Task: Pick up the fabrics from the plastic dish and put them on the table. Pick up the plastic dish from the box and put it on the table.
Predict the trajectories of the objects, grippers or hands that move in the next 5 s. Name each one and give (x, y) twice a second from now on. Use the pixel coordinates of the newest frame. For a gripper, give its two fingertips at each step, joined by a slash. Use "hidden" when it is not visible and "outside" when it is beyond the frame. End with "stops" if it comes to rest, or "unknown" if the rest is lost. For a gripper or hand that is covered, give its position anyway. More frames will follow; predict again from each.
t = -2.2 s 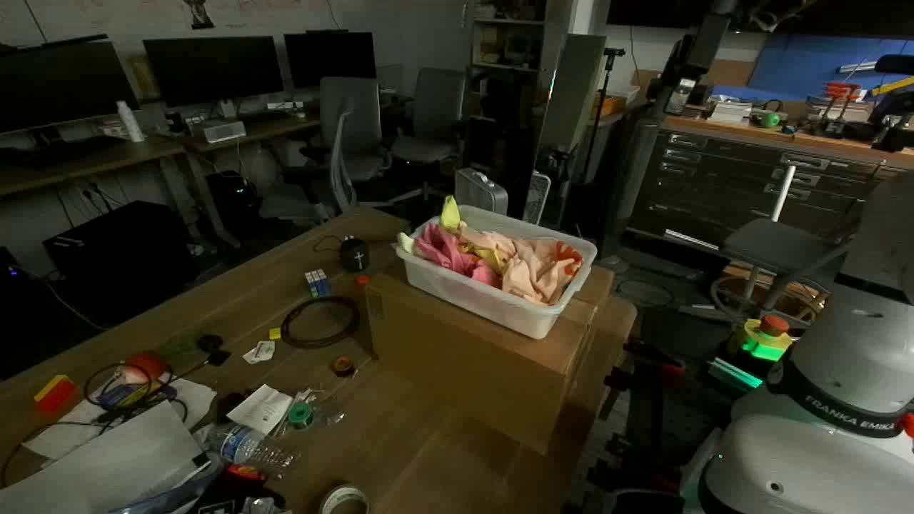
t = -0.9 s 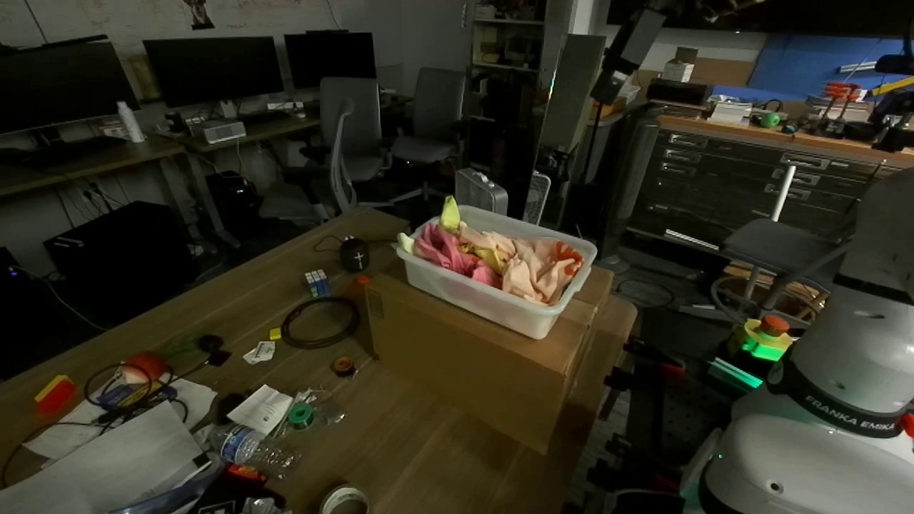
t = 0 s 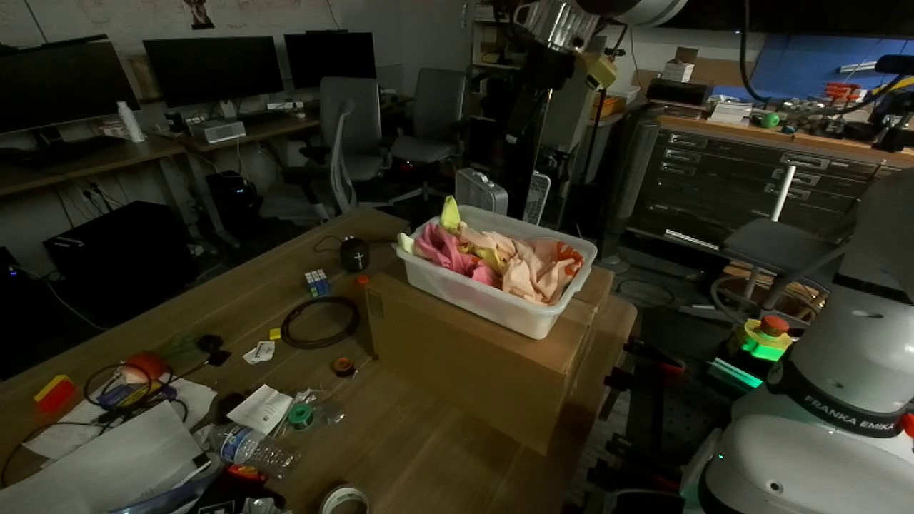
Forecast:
peach cloth: (530, 268) (530, 268) (530, 268) (530, 268) (530, 269) (531, 270) (531, 265) (531, 253) (530, 241) (530, 180) (527, 152)
yellow-green cloth: (468, 240) (468, 240) (468, 240) (468, 240) (468, 240) (468, 241) (469, 231) (470, 207) (471, 182) (476, 99) (470, 56)
gripper: (518, 141)/(507, 154) (509, 171)/(495, 186) (499, 190)/(485, 203) (496, 215)/(482, 227) (497, 245)/(484, 258) (492, 256)/(482, 266) (489, 255)/(486, 258) (497, 247)/(495, 249) (505, 181)/(502, 183) (520, 86)/(517, 87) (518, 28)/(515, 28)

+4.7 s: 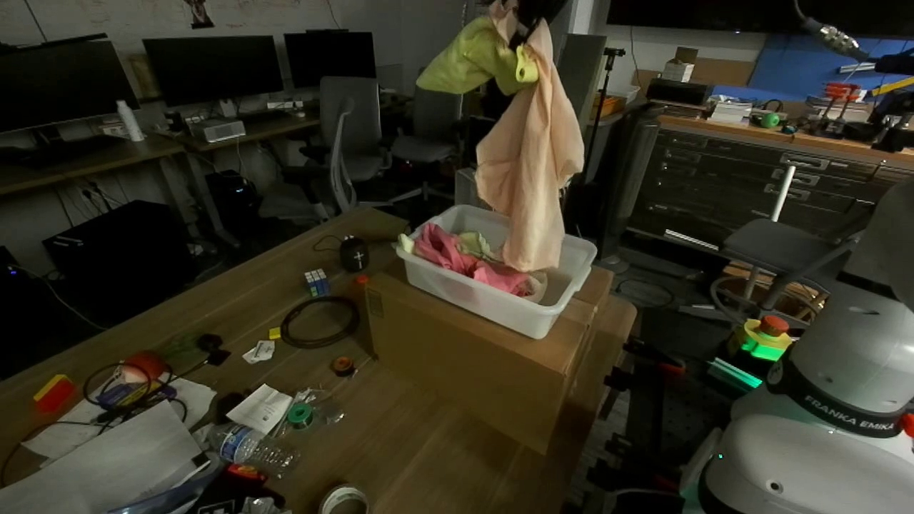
peach cloth: (528, 148) (526, 156) (537, 178) (484, 237) (440, 244) (431, 286) (434, 463) stops
yellow-green cloth: (473, 60) (468, 56) (454, 110) (398, 132) (343, 148) (344, 216) (360, 467) stops
gripper: (519, 50)/(516, 50) (518, 39)/(515, 38) (511, 78)/(512, 74) (468, 103)/(469, 96) (403, 116)/(402, 111) (393, 164)/(390, 162) (401, 149)/(390, 146) (423, 127)/(408, 125) (453, 135)/(437, 135) (473, 171)/(463, 173) (483, 204)/(478, 207)

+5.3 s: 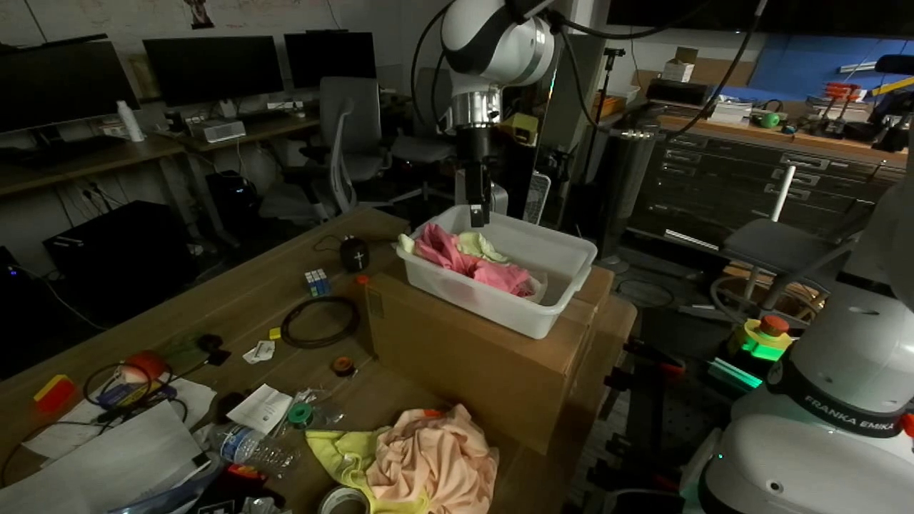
pink cloth: (468, 261) (468, 262) (468, 262) (469, 262) (469, 261) (470, 258) (468, 236) (460, 176) (446, 112) (433, 61) (418, 91)
pale cream towel: (473, 263) (473, 263) (473, 263) (473, 263) (473, 263) (471, 262) (462, 255) (443, 226) (417, 178) (390, 142) (383, 182)
gripper: (485, 223)/(479, 227) (481, 250)/(475, 257) (476, 260)/(470, 274) (468, 252)/(458, 271) (466, 256)/(458, 270) (462, 259)/(459, 264) (460, 232)/(457, 235) (453, 163)/(449, 166) (440, 82)/(434, 84) (421, 22)/(415, 24) (402, 60)/(397, 64)

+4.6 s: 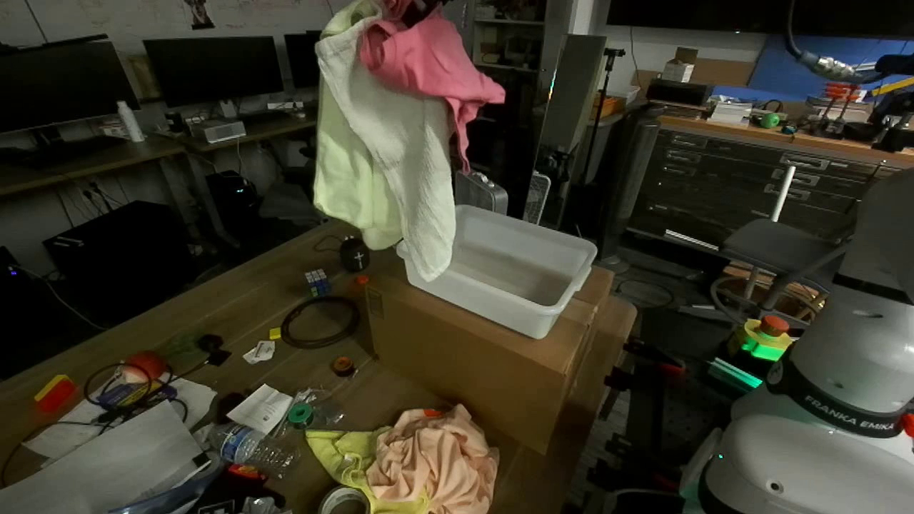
pink cloth: (430, 60) (415, 98) (408, 134) (407, 248) (406, 361) (406, 407) stops
pale cream towel: (384, 144) (383, 191) (383, 234) (390, 321) (397, 408) (400, 443) stops
gripper: (416, 21)/(410, 23) (401, 73)/(396, 77) (398, 116)/(393, 123) (405, 114)/(390, 136) (411, 106)/(391, 134) (426, 122)/(406, 149) (438, 150)/(420, 176) (457, 187)/(441, 214) (472, 220)/(457, 246) (476, 240)/(468, 263) (477, 252)/(475, 275)

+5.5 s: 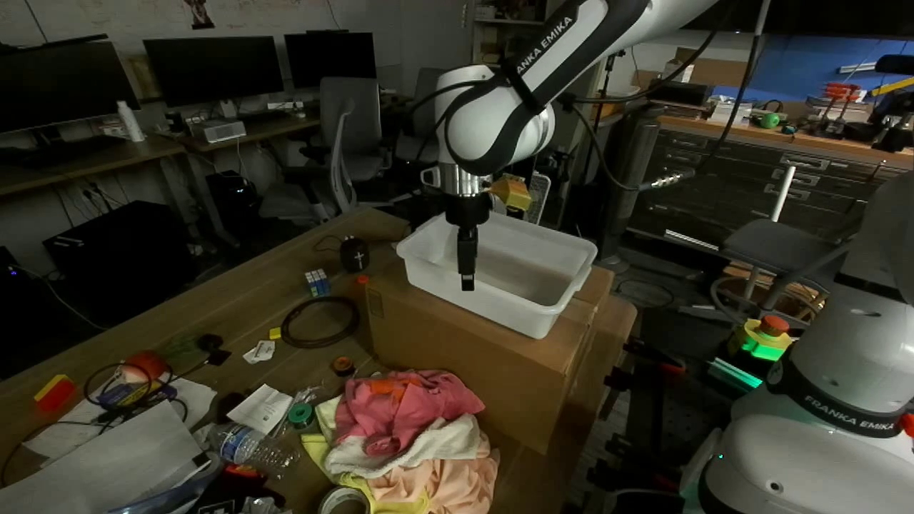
white plastic dish: (496, 271) (496, 271) (497, 270) (500, 267) (487, 262) (466, 247) (455, 239) (439, 231) (422, 223) (398, 238) (367, 281)
gripper: (470, 266)/(469, 288) (464, 271)/(460, 293) (465, 284)/(461, 306) (462, 291)/(459, 305) (459, 291)/(459, 293) (450, 270)/(450, 271) (438, 247)/(438, 248) (427, 220)/(426, 221) (414, 204)/(414, 205) (400, 208)/(400, 209) (378, 222)/(378, 224)

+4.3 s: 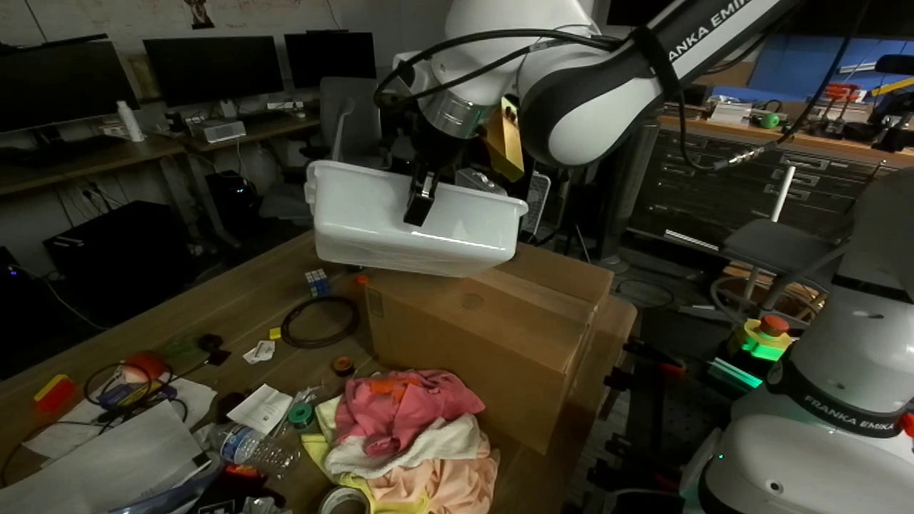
white plastic dish: (413, 218) (382, 261) (351, 304) (335, 336) (322, 331) (317, 363) (316, 409) (316, 455) (316, 464) stops
gripper: (407, 204)/(407, 206) (390, 215)/(390, 217) (363, 233)/(363, 235) (346, 259)/(346, 261) (338, 257)/(339, 260) (314, 245)/(314, 254) (315, 218)/(316, 263) (359, 209)/(355, 262) (444, 166)/(428, 195) (519, 140)/(495, 153) (554, 139)/(528, 143)

